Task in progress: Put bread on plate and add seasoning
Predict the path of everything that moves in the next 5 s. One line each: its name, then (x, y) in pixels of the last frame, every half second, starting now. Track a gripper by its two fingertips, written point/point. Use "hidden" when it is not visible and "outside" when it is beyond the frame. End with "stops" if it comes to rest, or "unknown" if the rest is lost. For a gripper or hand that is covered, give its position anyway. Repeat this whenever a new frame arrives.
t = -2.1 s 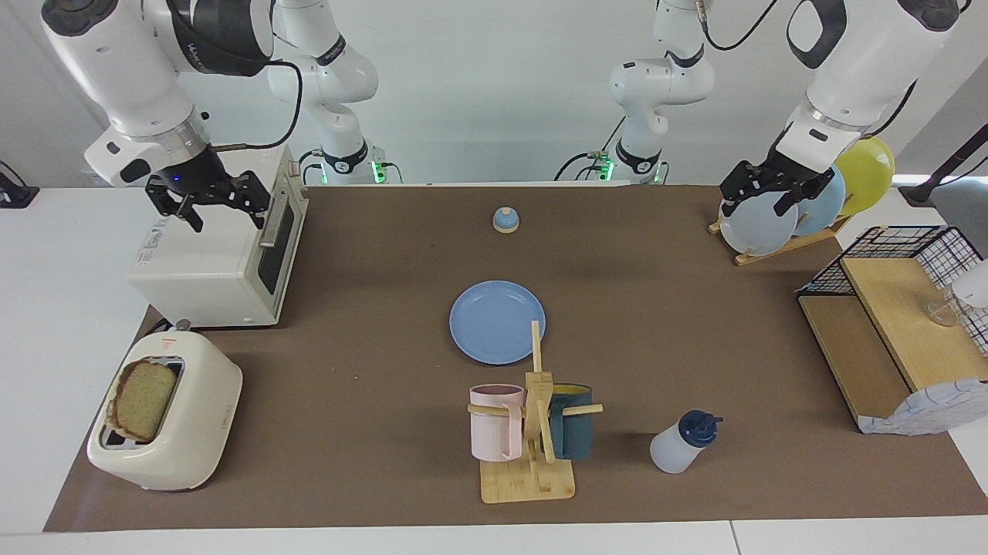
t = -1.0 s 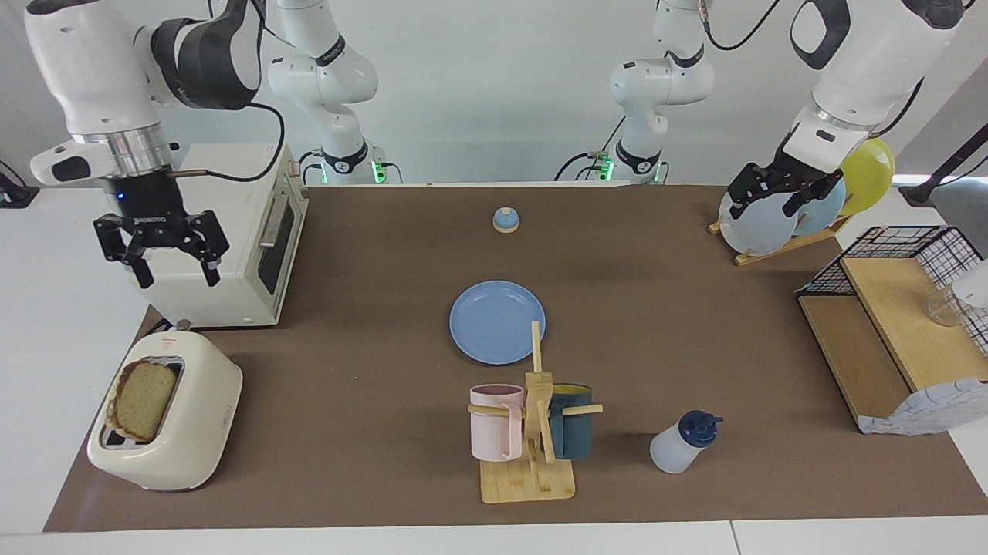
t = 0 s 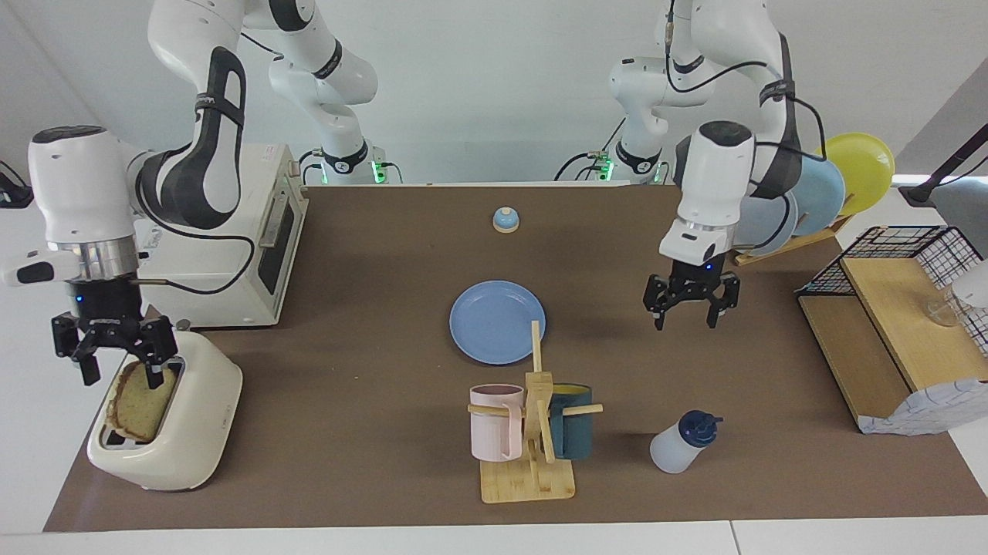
slice of bread: (144, 402) (137, 398) (118, 382) (195, 348) (337, 308) (442, 297) (499, 309) (517, 308) (511, 308) (504, 316) (498, 321)
seasoning bottle with blue cap: (682, 442) (682, 442) (682, 442) (682, 442) (682, 442) (682, 442) (682, 442) (683, 443) (689, 448) (695, 438) (681, 380)
robot's left gripper: (665, 326)/(713, 324) (631, 375)/(677, 372) (645, 411)/(691, 404) (655, 429)/(701, 423) (650, 433)/(697, 427) (651, 437)/(698, 431) (654, 439)/(701, 433) (656, 443)/(699, 437) (674, 450)/(700, 447) (690, 445)/(711, 442) (670, 380)/(694, 379)
robot's right gripper: (94, 383)/(154, 387) (119, 391)/(146, 394) (114, 371)/(121, 370) (184, 326)/(191, 324) (346, 286)/(351, 284) (439, 283)/(443, 283) (494, 299)/(498, 298) (508, 297)/(512, 296) (504, 297)/(508, 296) (496, 305)/(500, 305) (477, 313)/(483, 313)

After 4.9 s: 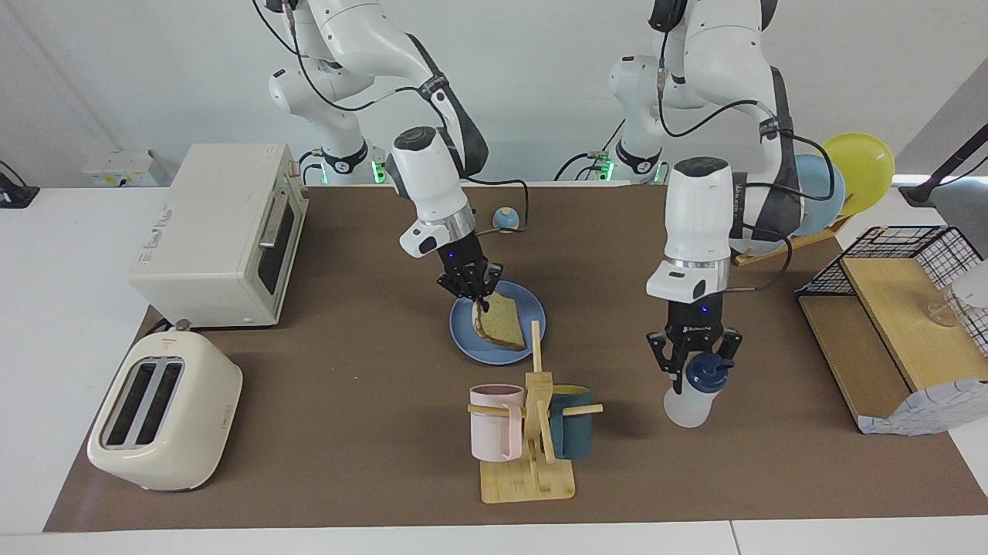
seasoning bottle with blue cap: (696, 390) (612, 334) (611, 313) (611, 283) (589, 236) (581, 219) stops
robot's left gripper: (683, 394)/(707, 392) (601, 333)/(623, 335) (600, 312)/(620, 318) (604, 278)/(621, 291) (594, 222)/(603, 238) (582, 215)/(590, 230) stops
robot's right gripper: (483, 311)/(487, 311) (463, 312)/(488, 311) (433, 309)/(476, 306) (446, 271)/(492, 263) (501, 213)/(536, 204) (538, 175)/(568, 165) (545, 186)/(567, 178) (554, 190)/(571, 184) (554, 193)/(564, 190) (556, 192)/(563, 190) (564, 188)/(571, 186)

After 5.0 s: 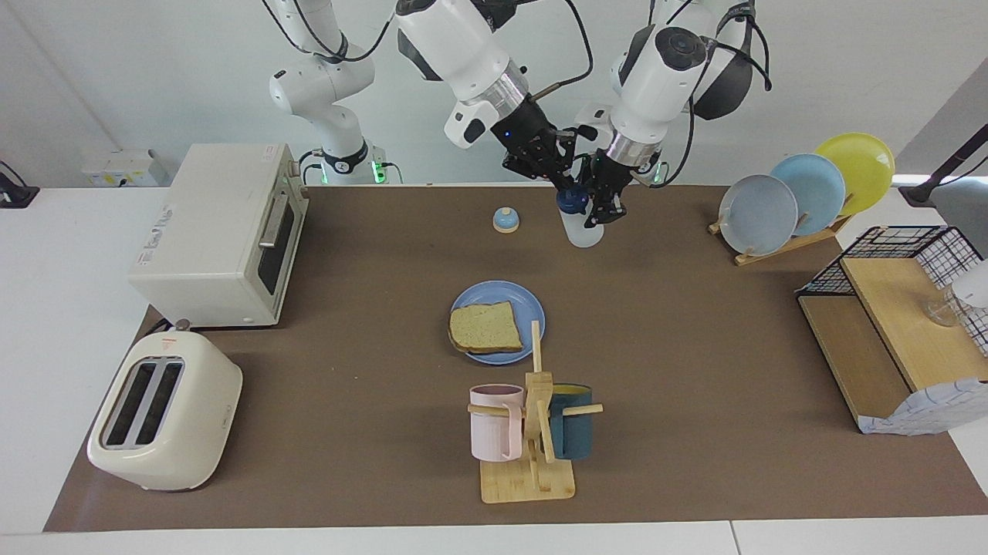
seasoning bottle with blue cap: (580, 216) (580, 216) (579, 216) (588, 219) (595, 229) (590, 246) (573, 271) (563, 287) (556, 293) (559, 294) (574, 300)
robot's left gripper: (582, 210)/(590, 226) (582, 210)/(589, 226) (580, 210)/(586, 226) (590, 215)/(598, 230) (606, 222)/(616, 234) (593, 238)/(602, 249) (574, 272)/(580, 283) (576, 278)/(578, 288) (565, 285)/(561, 293) (572, 286)/(565, 294) (588, 294)/(582, 302)
robot's right gripper: (564, 188)/(570, 186) (564, 190)/(570, 188) (550, 198)/(570, 193) (446, 243)/(494, 235) (284, 245)/(338, 245) (232, 227)/(286, 224) (228, 222)/(283, 220) (223, 224)/(277, 223) (211, 223)/(267, 221) stops

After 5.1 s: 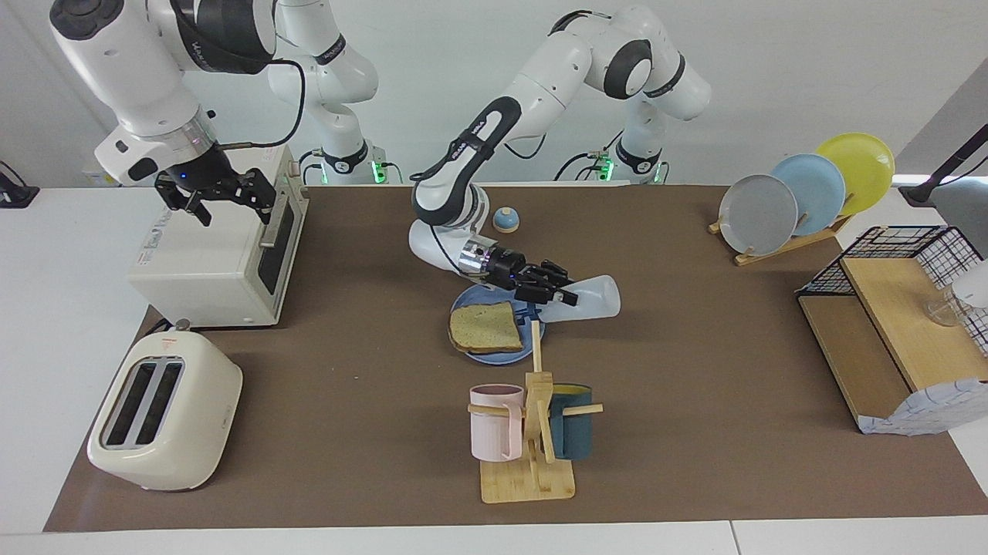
seasoning bottle with blue cap: (576, 301) (579, 304) (582, 308) (548, 292) (570, 306) (580, 256) (633, 277) (682, 339) (678, 382) (662, 407) (658, 412)
robot's left gripper: (583, 292)/(576, 301) (549, 276)/(541, 283) (592, 302)/(588, 311) (558, 286)/(552, 294) (582, 299)/(578, 308) (581, 250)/(588, 257) (641, 253)/(664, 259) (670, 337)/(695, 341) (666, 381)/(689, 383) (651, 405)/(673, 408) (648, 410)/(669, 413)

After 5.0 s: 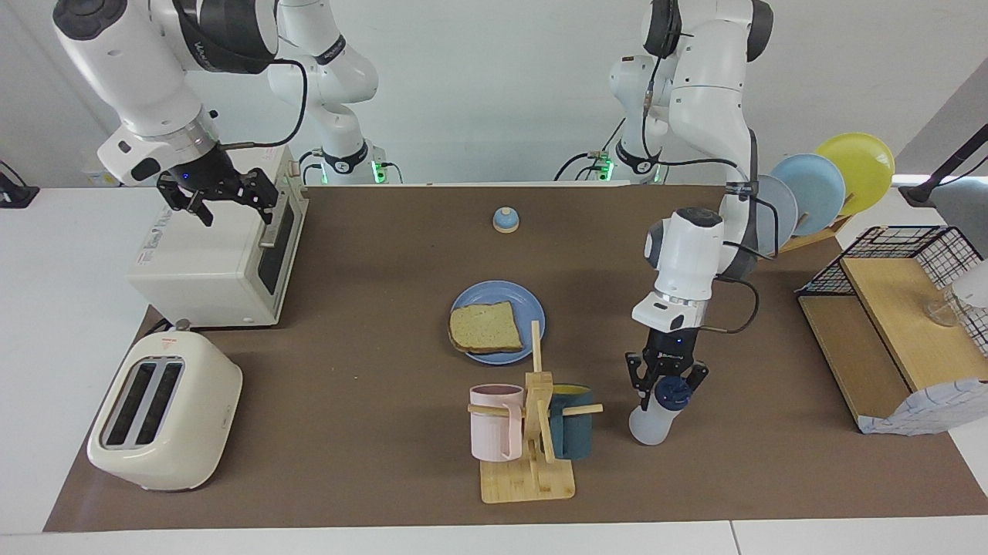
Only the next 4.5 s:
robot's left gripper: (648, 410)/(669, 412) (649, 413)/(667, 415) (637, 406)/(684, 412) (640, 393)/(687, 398) (629, 307)/(678, 315) (653, 230)/(709, 236) (738, 177)/(797, 183) (770, 165)/(828, 167) (748, 192)/(802, 196) (745, 211)/(798, 215)

